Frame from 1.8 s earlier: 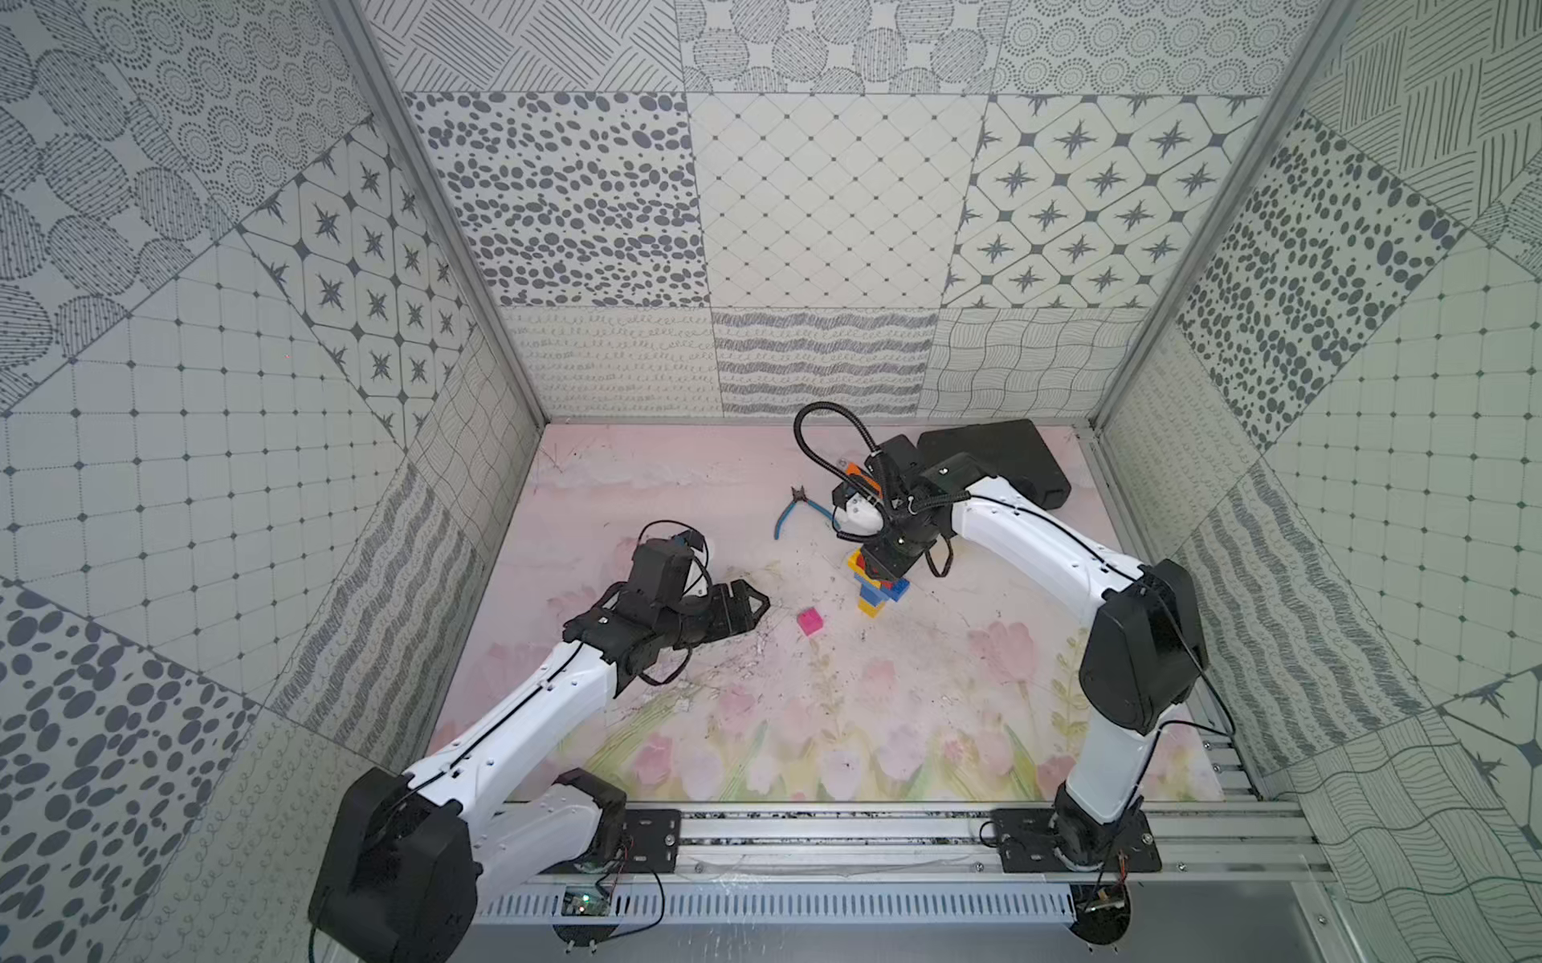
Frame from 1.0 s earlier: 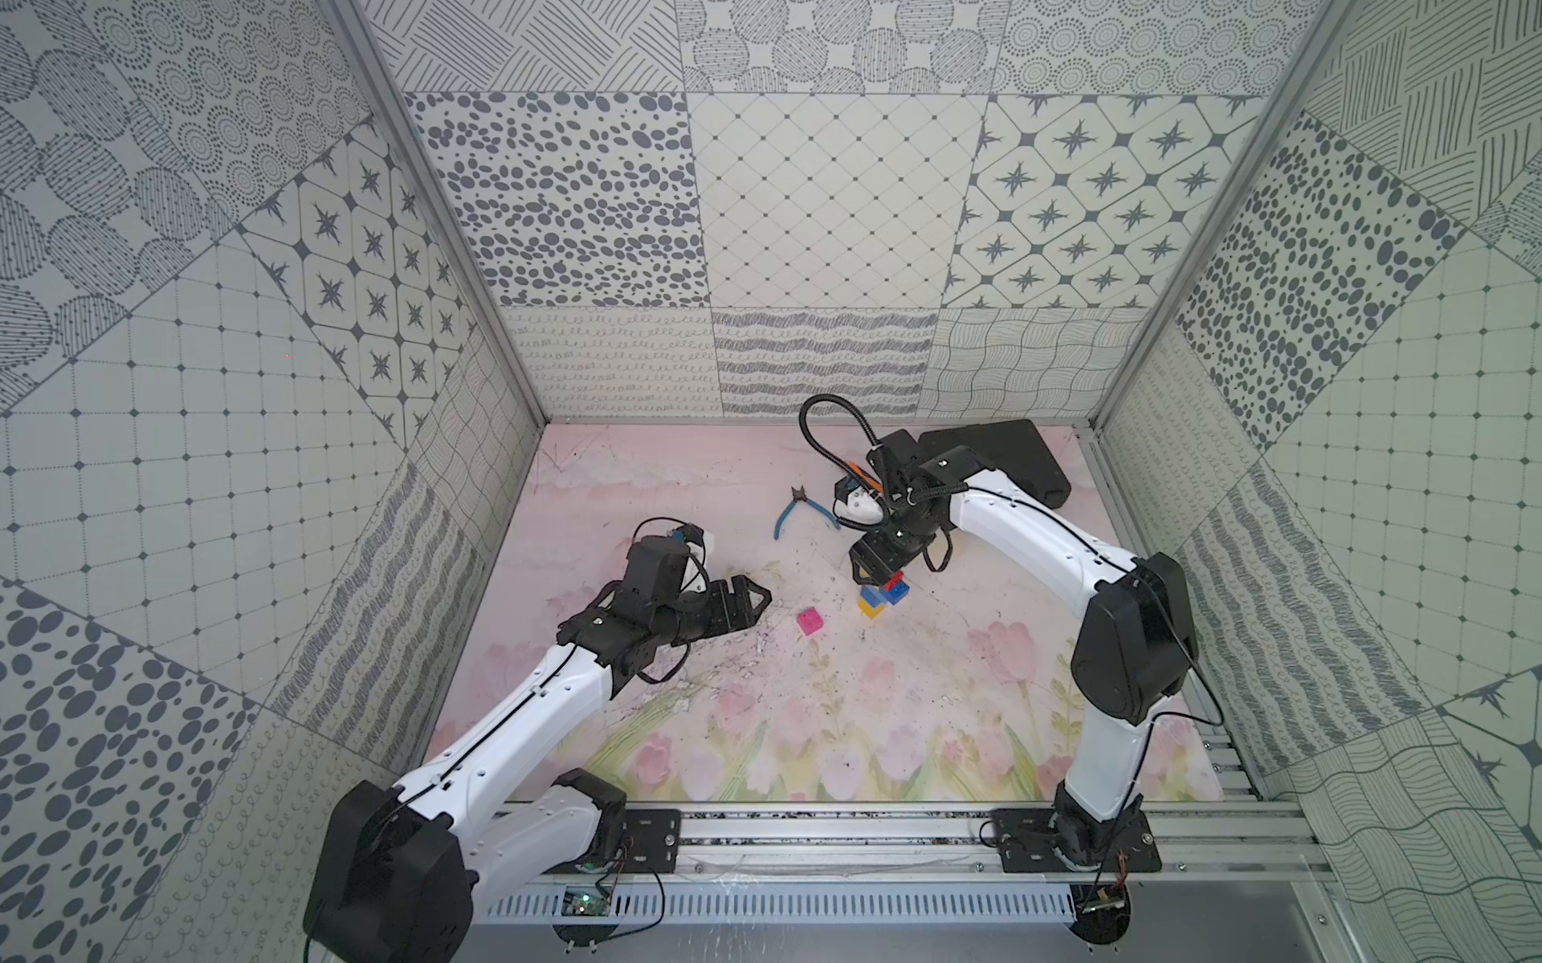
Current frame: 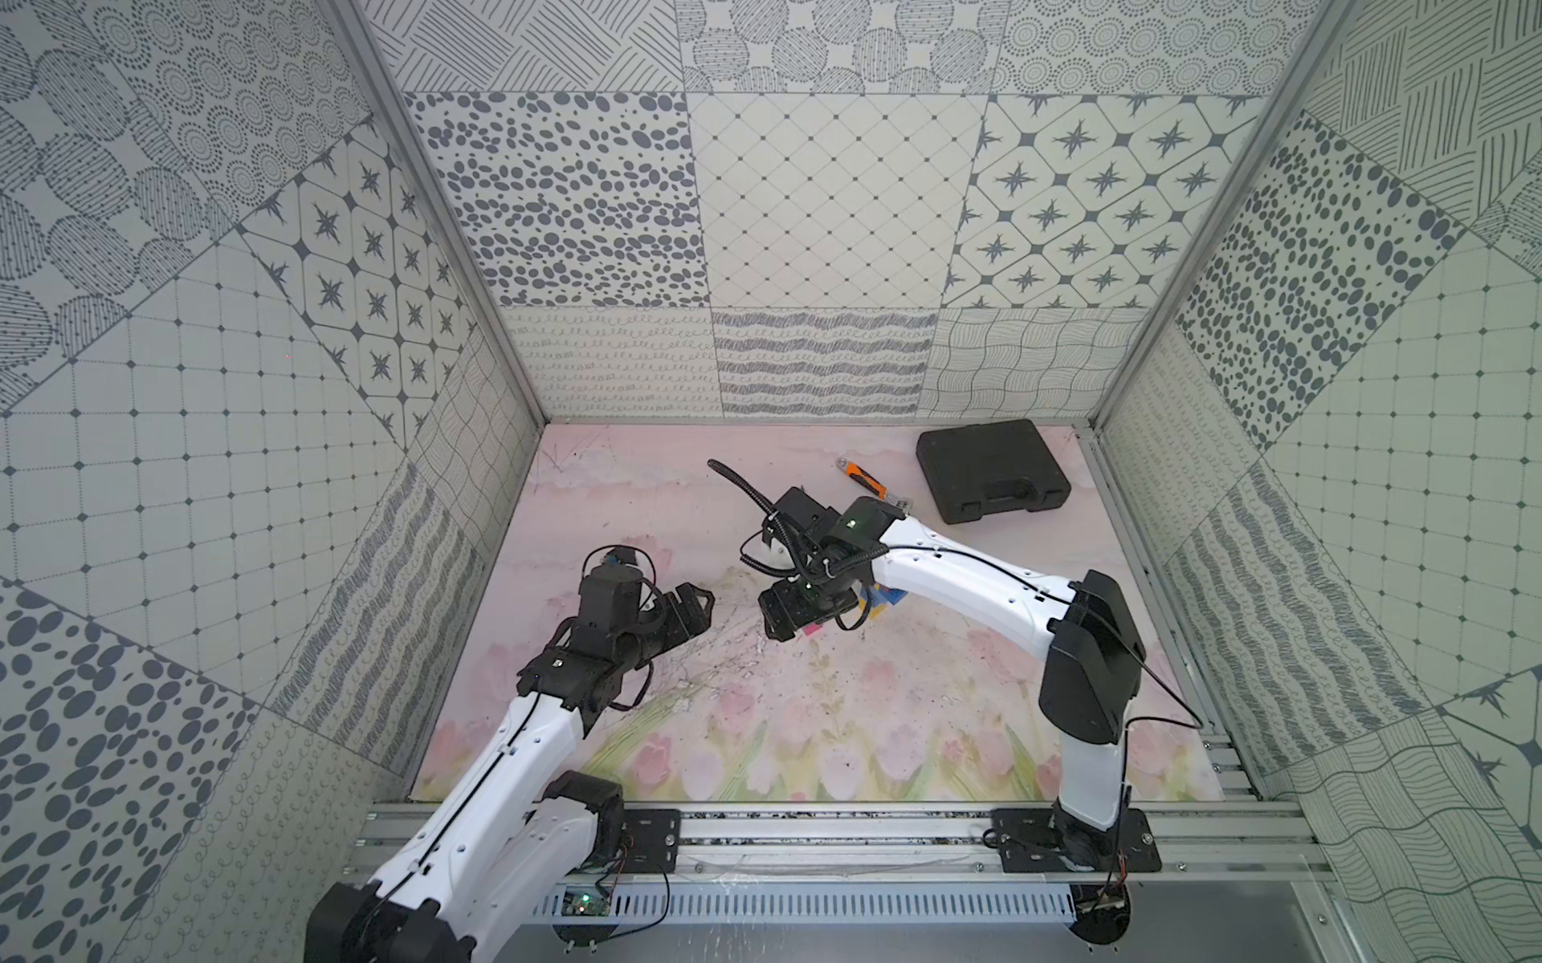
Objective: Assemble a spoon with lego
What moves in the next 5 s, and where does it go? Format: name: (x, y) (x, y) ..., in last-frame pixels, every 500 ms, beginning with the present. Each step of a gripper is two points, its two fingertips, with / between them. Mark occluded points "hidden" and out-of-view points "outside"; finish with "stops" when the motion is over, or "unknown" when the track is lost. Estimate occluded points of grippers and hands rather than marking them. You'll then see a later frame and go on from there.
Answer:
pink lego brick: (810, 621) (810, 621) (810, 621) (810, 621) (810, 621) (811, 620) (812, 619) hidden hidden (889, 563) (887, 569)
robot's left gripper: (669, 620)/(711, 597) (657, 634)/(699, 611) (657, 641)/(699, 617) (657, 643)/(699, 619) (657, 645)/(700, 621) (659, 646)/(701, 623) (662, 649)/(704, 626) (701, 638)/(745, 626) (722, 632)/(766, 625) stops
robot's right gripper: (769, 633)/(813, 613) (787, 630)/(821, 612) (796, 621)/(825, 606) (798, 627)/(822, 614) (798, 629)/(822, 615) (802, 625)/(818, 615) (788, 616)/(804, 606) (768, 557)/(785, 546) (872, 563)/(889, 550) stops

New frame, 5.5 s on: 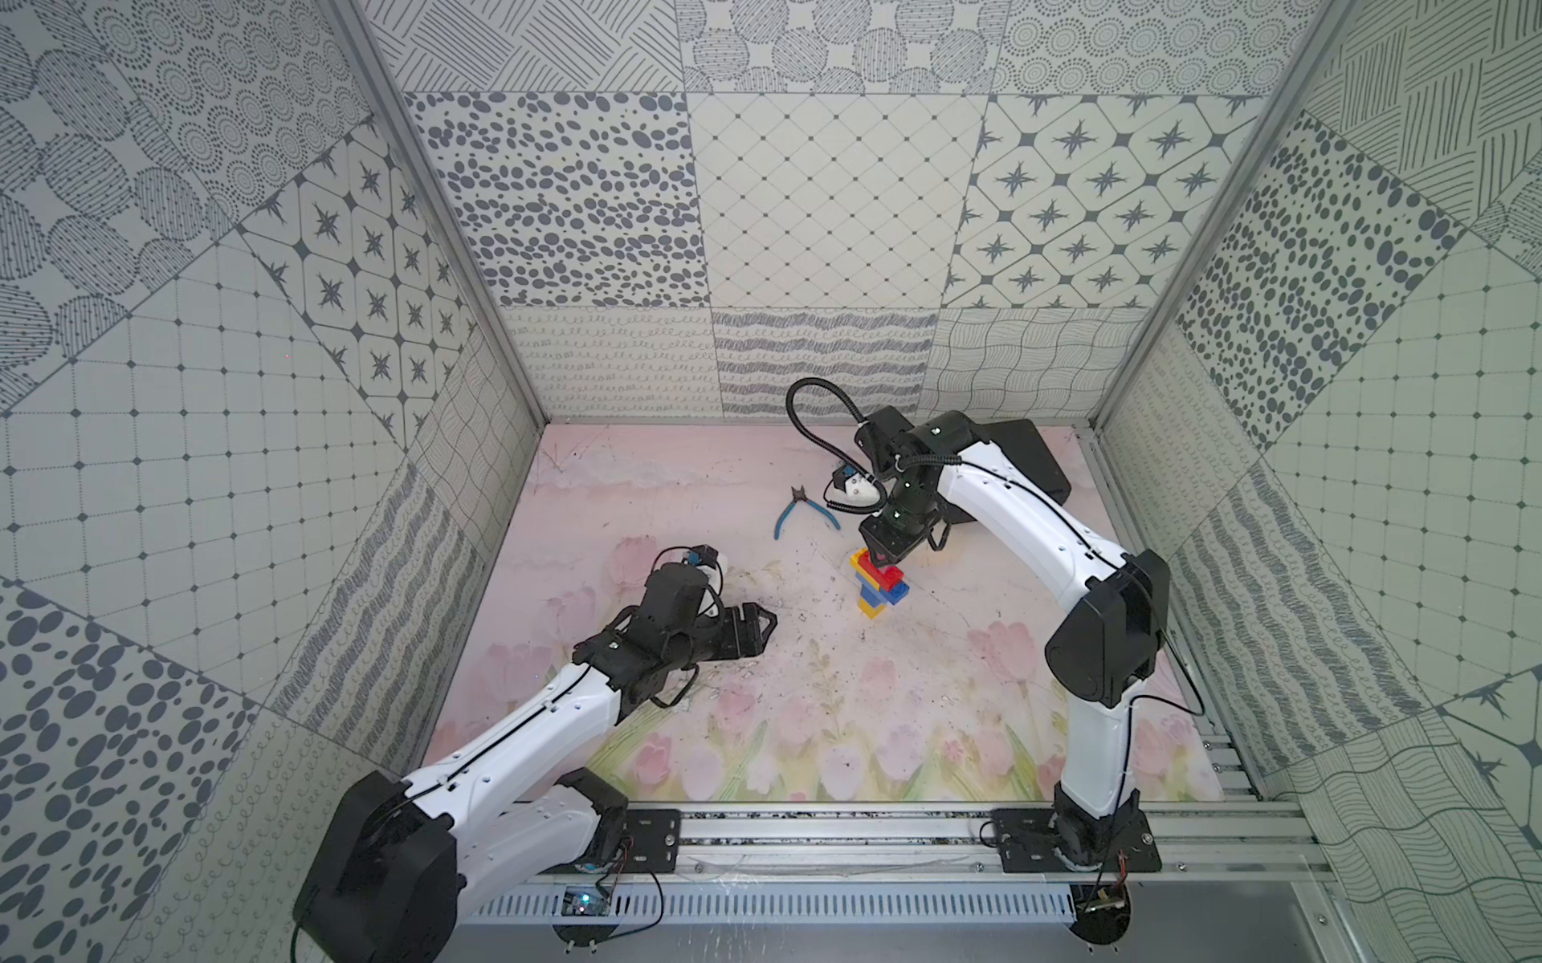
red, blue and yellow lego assembly: (877, 580) (877, 580) (877, 580) (877, 580) (877, 580) (874, 582) (856, 590) (838, 602) stops
robot's left gripper: (731, 624)/(774, 620) (730, 624)/(774, 619) (728, 623)/(772, 619) (727, 623)/(771, 619) (725, 623)/(769, 619) (719, 625)/(765, 621) (714, 622)/(760, 618) (707, 621)/(754, 618) (704, 625)/(752, 621) (699, 624)/(749, 620) (624, 583)/(683, 563)
robot's right gripper: (876, 563)/(890, 551) (875, 564)/(889, 553) (874, 566)/(888, 554) (875, 567)/(888, 556) (873, 583)/(895, 566) (873, 581)/(888, 573) (864, 587)/(877, 585) (848, 591)/(859, 594) (860, 590)/(874, 597) (877, 575)/(903, 593) (960, 540)/(1012, 547)

